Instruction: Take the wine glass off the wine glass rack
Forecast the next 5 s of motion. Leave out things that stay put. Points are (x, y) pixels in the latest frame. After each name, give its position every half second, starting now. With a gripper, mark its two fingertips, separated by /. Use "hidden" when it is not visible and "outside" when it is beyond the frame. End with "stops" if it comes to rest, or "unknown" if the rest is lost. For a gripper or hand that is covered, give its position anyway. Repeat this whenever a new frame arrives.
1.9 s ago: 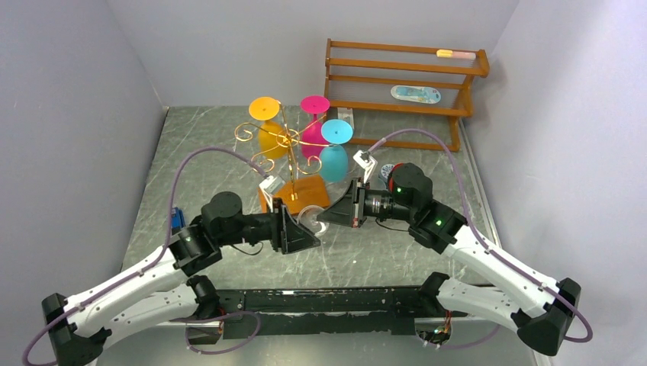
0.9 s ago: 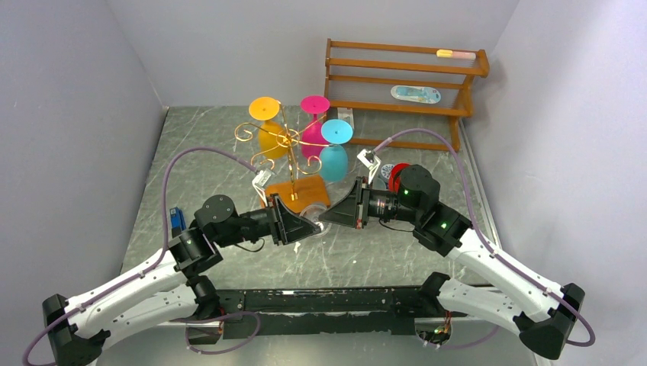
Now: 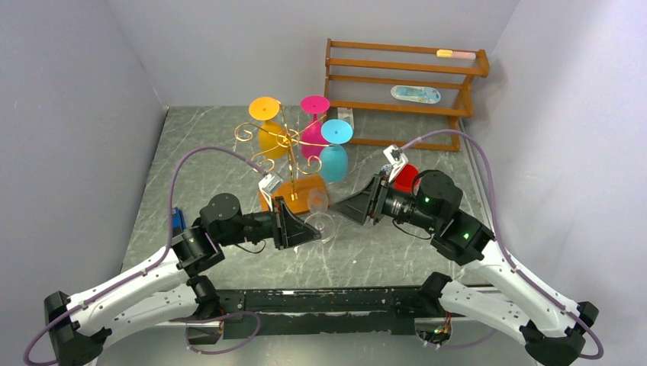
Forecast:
clear wine glass: (318, 210) (331, 218) (340, 223) (343, 223) (343, 225) (342, 225) (348, 225) (348, 224) (344, 227) stops
robot's left gripper: (320, 234)/(320, 234) (320, 256)/(320, 257) (319, 264)/(319, 265) (319, 267)/(318, 268) (315, 270)/(315, 271) (314, 270)/(314, 271) (322, 269)/(322, 270) (316, 266)/(316, 267) (311, 267)/(311, 269) stops
robot's right gripper: (331, 204)/(339, 201) (343, 198)/(361, 196) (358, 178)/(375, 181) (361, 186)/(364, 189) (361, 192)/(362, 196) (363, 198)/(361, 201) (360, 197)/(357, 199) (359, 198)/(356, 198) (355, 201)/(353, 201) stops

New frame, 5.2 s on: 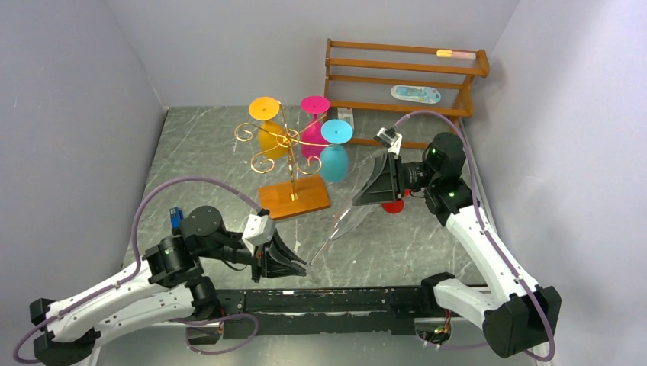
clear wine glass: (342, 227) (342, 226) (340, 223) (338, 222) (339, 221) (353, 212) (371, 207) (388, 207) (406, 206) stops
robot's left gripper: (307, 266)/(307, 267) (306, 265)/(306, 267) (299, 248)/(302, 260) (290, 240)/(298, 262) (287, 237)/(296, 261) (287, 234)/(297, 258) (289, 221)/(305, 246) (285, 216)/(304, 238) (280, 212)/(300, 231) stops
robot's right gripper: (354, 202)/(351, 202) (354, 201)/(353, 201) (354, 202)/(353, 202) (351, 203)/(350, 203) (351, 202)/(351, 202) (354, 194)/(356, 194) (379, 194)/(381, 194) (402, 191)/(405, 191) stops

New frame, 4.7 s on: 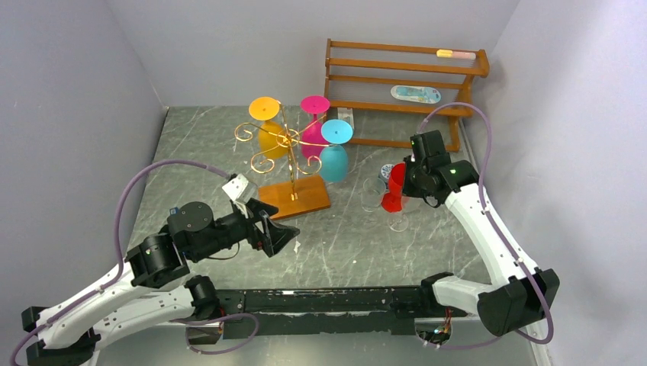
robot's right gripper: (404, 191)/(407, 192) (407, 193)/(410, 194) (404, 194)/(408, 194) (402, 192)/(408, 193) (398, 186)/(413, 188) (378, 156)/(396, 159) (350, 133)/(362, 139) (345, 129)/(353, 135) (344, 128)/(346, 130) stops

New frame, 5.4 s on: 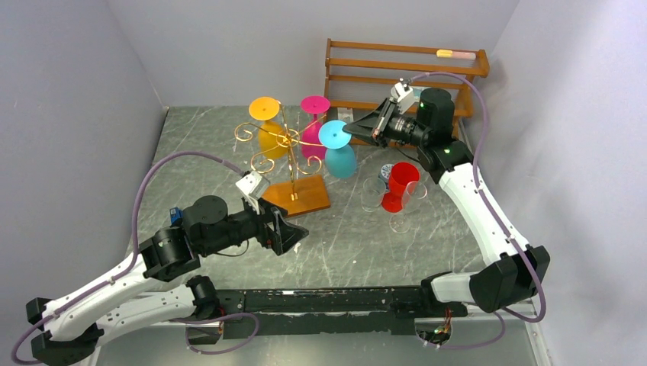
blue wine glass: (339, 150) (332, 150) (328, 146) (329, 140) (334, 135) (343, 134) (353, 138) (360, 157) (356, 198) (344, 209) (332, 221)
robot's left gripper: (287, 211)/(307, 230) (289, 212)/(309, 231) (291, 209)/(311, 228) (289, 209)/(309, 228) (288, 209)/(307, 228) (278, 205)/(299, 222) (280, 208)/(301, 225) (285, 210)/(305, 227) (296, 222)/(310, 236) (320, 234)/(327, 246) (328, 233)/(332, 240)
robot's right gripper: (344, 128)/(345, 128) (336, 129)/(336, 129) (331, 126)/(331, 126) (330, 120)/(330, 121) (337, 114)/(337, 114) (346, 111)/(346, 111) (356, 118)/(356, 118) (366, 143)/(366, 143) (360, 188)/(360, 188) (356, 206)/(356, 206) (336, 214)/(336, 214)

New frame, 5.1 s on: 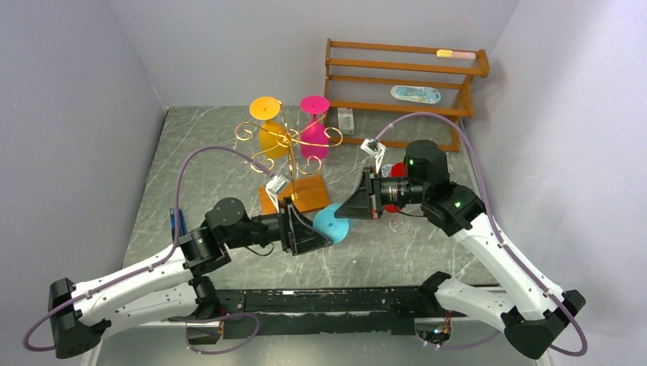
robot's left gripper: (328, 233)/(332, 240) (326, 236)/(327, 237) (326, 236)/(326, 237) (325, 234)/(326, 237) (328, 238)/(328, 238) (329, 238)/(329, 238) (328, 242)/(328, 242) (324, 252)/(324, 253) (318, 261)/(318, 262) (318, 270)/(318, 271) (317, 272)/(317, 273)
robot's right gripper: (335, 213)/(335, 213) (333, 214)/(333, 213) (337, 226)/(337, 225) (337, 228)/(337, 228) (337, 231)/(337, 231) (338, 233)/(338, 232) (340, 212)/(349, 202) (348, 184)/(369, 182) (356, 183)/(367, 187) (357, 193)/(359, 193) (345, 200)/(346, 199)

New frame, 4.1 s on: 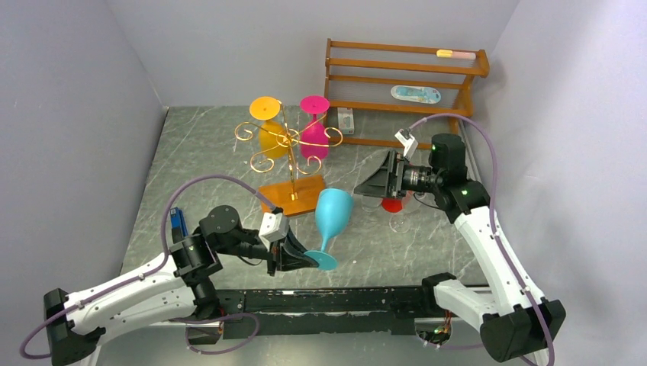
blue wine glass: (331, 223) (331, 225) (331, 227) (332, 228) (336, 230) (340, 231) stops
robot's left gripper: (318, 262)/(318, 263) (317, 270)/(317, 271) (315, 273)/(315, 274) (314, 269)/(313, 270) (314, 268)/(314, 269) (314, 269)/(314, 270) (316, 273)/(315, 274) (315, 271)/(315, 272) (312, 271)/(311, 272) (314, 265)/(312, 273) (316, 251)/(311, 277)
robot's right gripper: (355, 189)/(364, 191) (356, 194)/(358, 193) (343, 200)/(345, 199) (338, 196)/(342, 196) (344, 203)/(344, 202) (347, 210)/(345, 209) (347, 216)/(347, 216) stops

